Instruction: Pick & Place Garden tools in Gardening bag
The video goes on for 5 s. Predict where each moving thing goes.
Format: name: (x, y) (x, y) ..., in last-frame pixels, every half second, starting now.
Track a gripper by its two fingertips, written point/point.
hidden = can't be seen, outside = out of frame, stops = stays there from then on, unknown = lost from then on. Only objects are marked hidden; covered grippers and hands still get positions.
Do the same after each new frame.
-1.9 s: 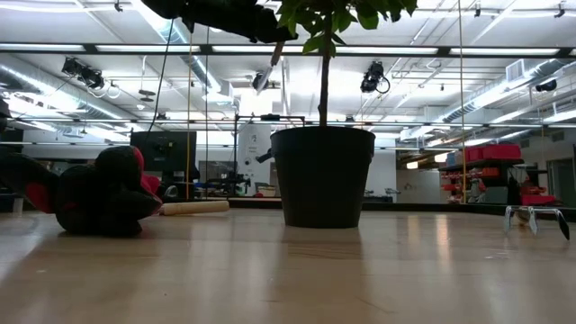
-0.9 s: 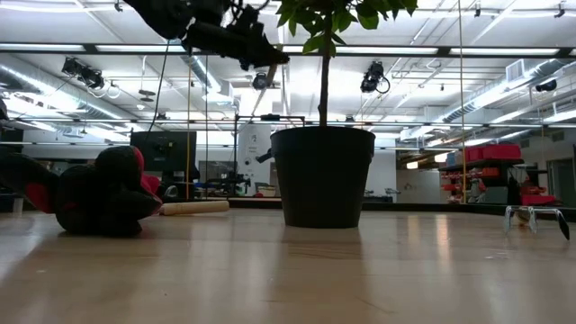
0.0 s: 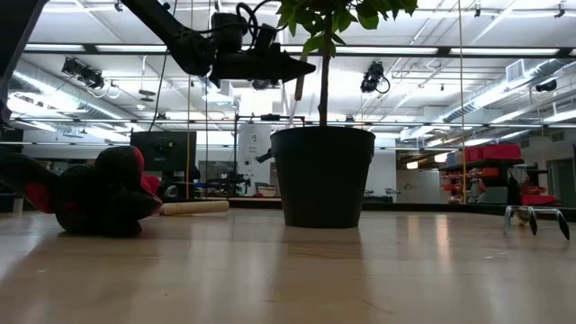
wooden-handled garden trowel: (296, 95) (310, 103) (320, 106) (325, 107) (328, 107) hidden hidden hidden hidden hidden hidden
robot's left gripper: (315, 68)/(315, 67) (328, 77)/(329, 76) (336, 80)/(337, 79) (346, 83)/(347, 82) (349, 82)/(349, 81) (347, 90)/(349, 87) (335, 86)/(337, 82) (305, 77)/(307, 72) (287, 53)/(288, 48) (271, 30)/(273, 25) (267, 20)/(269, 14)
robot's right gripper: outside outside outside outside outside outside outside (363, 2)/(363, 3) (369, 12)/(369, 12) (395, 1)/(395, 9) (426, 1)/(424, 9)

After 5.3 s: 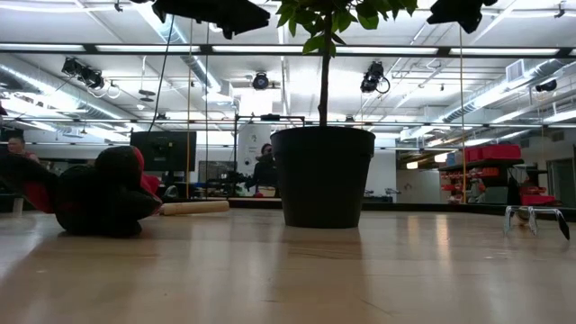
small wooden-handled rake: (185, 208) (185, 208) (185, 208) (185, 208) (185, 208) (185, 208) (185, 208) (185, 208) (185, 208) (185, 208) (204, 176)
robot's left gripper: (268, 23)/(269, 16) (241, 65)/(242, 56) (205, 93)/(206, 83) (185, 127)/(188, 115) (184, 158)/(185, 149) (176, 194)/(177, 191) (177, 208)/(177, 208) (175, 213)/(174, 213) (175, 213)/(175, 213) (174, 213)/(173, 213) (197, 180)/(196, 179)
robot's right gripper: (431, 13)/(429, 22) (429, 12)/(427, 21) (425, 13)/(423, 21) (418, 7)/(417, 17) (409, 14)/(409, 25) (408, 14)/(408, 25) (408, 16)/(408, 27) (408, 17)/(408, 27) (408, 17)/(408, 27) (408, 17)/(408, 27) (401, 3)/(401, 14)

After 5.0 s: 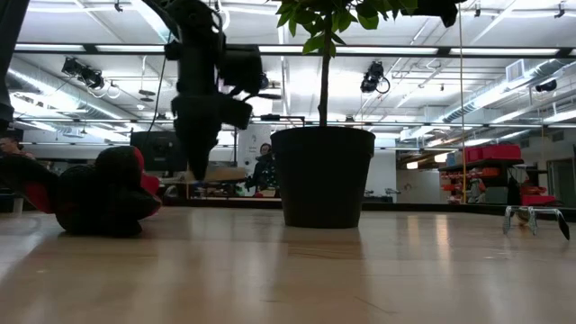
small wooden-handled rake: (204, 176) (239, 129) (260, 85) (275, 51) (287, 23) (301, 19) (315, 19) (325, 23) stops
robot's left gripper: (197, 180)/(196, 179) (240, 131)/(240, 129) (261, 88)/(262, 86) (283, 43)/(284, 39) (296, 16)/(296, 11) (305, 5)/outside (326, 10)/(326, 5) (336, 17)/(336, 11) stops
robot's right gripper: (401, 3)/(401, 14) outside/(398, 5) outside/(395, 1) outside/(377, 2) outside/(352, 8) outside/(342, 2) outside/(334, 7) outside/(333, 10) outside/(332, 8) outside/(331, 4) outside/(331, 3)

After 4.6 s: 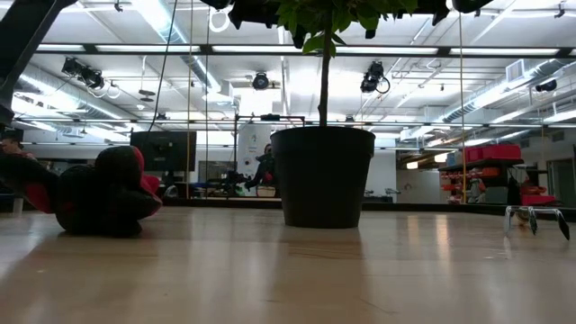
small wooden-handled rake: (328, 24) (328, 24) (328, 25) (328, 25) (333, 31) (345, 48) (356, 70) (356, 94) (345, 106) (332, 116) (322, 123)
robot's left gripper: (336, 14)/(336, 9) (337, 15)/(336, 7) (335, 23)/(335, 7) (308, 16)/(309, 3) (281, 0)/outside (274, 5)/(274, 5) (284, 15)/(284, 15) (294, 9)/(294, 9) stops
robot's right gripper: outside/(331, 3) outside/(331, 3) outside/(331, 3) outside/(331, 3) (334, 5)/(334, 10) (342, 23)/(343, 27) (348, 48)/(349, 50) (348, 73)/(349, 76) (344, 74)/(345, 76) (324, 88)/(325, 90) (316, 99)/(317, 101)

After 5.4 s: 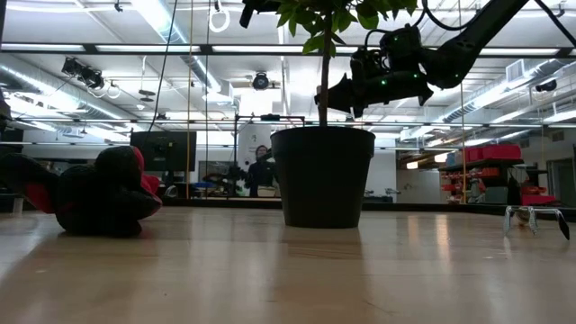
robot's left gripper: (294, 9)/(294, 8) (294, 9)/(294, 8) (293, 11)/(293, 11) (280, 29)/(280, 29) (285, 39)/(285, 39) (259, 59)/(259, 59) (235, 77)/(235, 77) (226, 74)/(226, 74) stops
robot's right gripper: (315, 98)/(316, 101) (314, 94)/(316, 102) (323, 67)/(324, 77) (342, 46)/(345, 56) (345, 45)/(348, 55) (346, 50)/(349, 60) (346, 55)/(352, 64) (346, 49)/(350, 60) (376, 23)/(375, 38) (414, 35)/(406, 51) (457, 67)/(439, 80)

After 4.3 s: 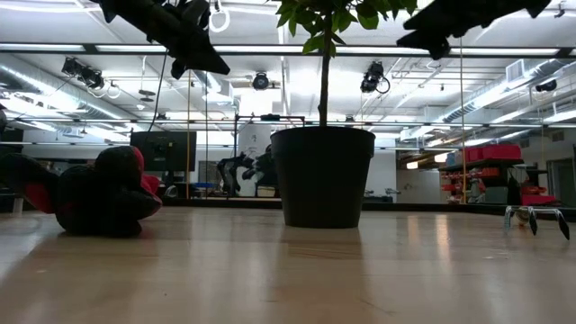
three-pronged metal hand cultivator: (532, 220) (532, 220) (532, 220) (532, 220) (532, 220) (532, 220) (532, 220) (532, 220) (527, 219) (513, 218) (505, 209)
robot's right gripper: (403, 28)/(398, 44) (433, 49)/(420, 64) (474, 86)/(451, 97) (497, 115)/(467, 123) (522, 150)/(486, 155) (545, 174)/(500, 176) (538, 210)/(493, 209) (545, 227)/(498, 224) (541, 229)/(499, 227) (533, 229)/(509, 227) (530, 227)/(514, 227)

